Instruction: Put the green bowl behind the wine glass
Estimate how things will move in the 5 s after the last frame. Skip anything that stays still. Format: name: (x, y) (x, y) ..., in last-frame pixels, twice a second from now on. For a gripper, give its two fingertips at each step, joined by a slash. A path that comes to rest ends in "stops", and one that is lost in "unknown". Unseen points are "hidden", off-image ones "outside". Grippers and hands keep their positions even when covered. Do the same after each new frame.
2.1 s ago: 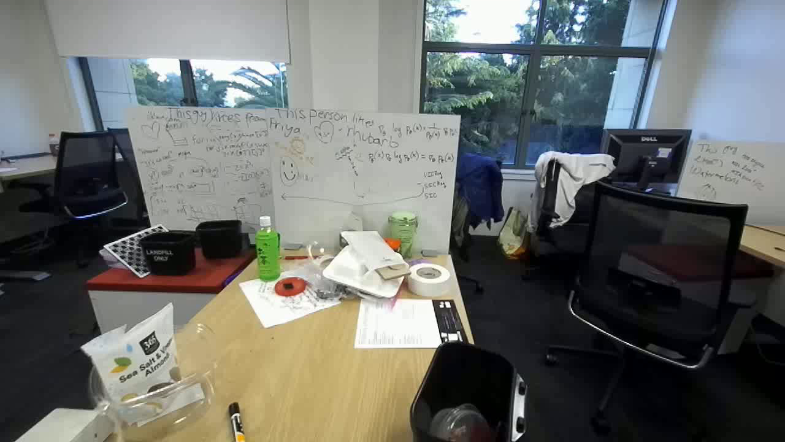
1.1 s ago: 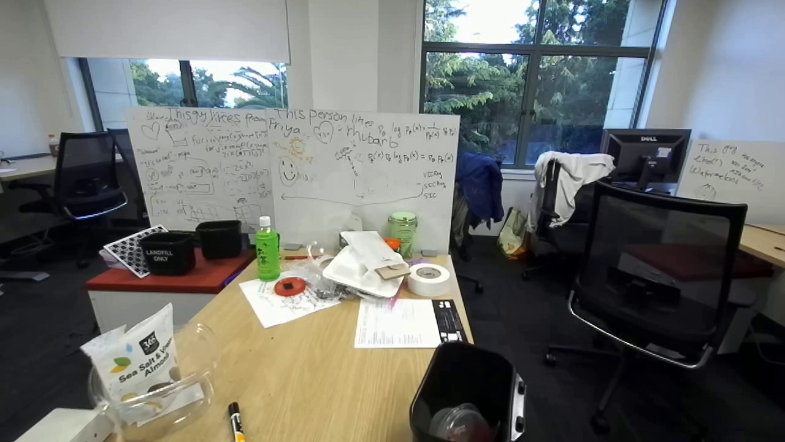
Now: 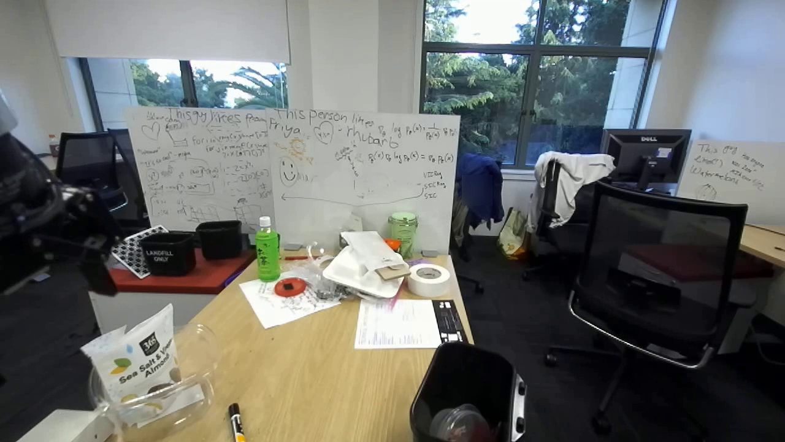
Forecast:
gripper: outside/(104, 296) (32, 434)/(152, 346) outside/(164, 359) outside outside outside outside outside outside outside outside

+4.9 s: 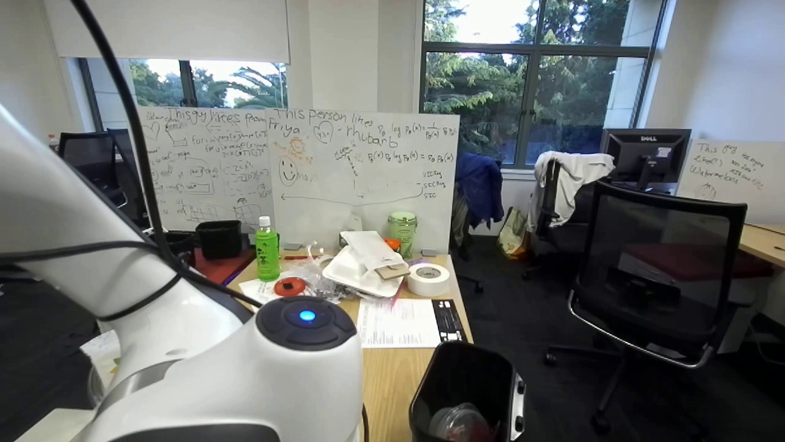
green bowl: hidden hidden hidden hidden (294, 441) (290, 392) (247, 406) (201, 423) (155, 441) hidden hidden
gripper: outside outside outside outside outside (346, 357)/(349, 356) (277, 338)/(279, 336) (201, 398)/(204, 396) outside outside (175, 438)/(227, 399)

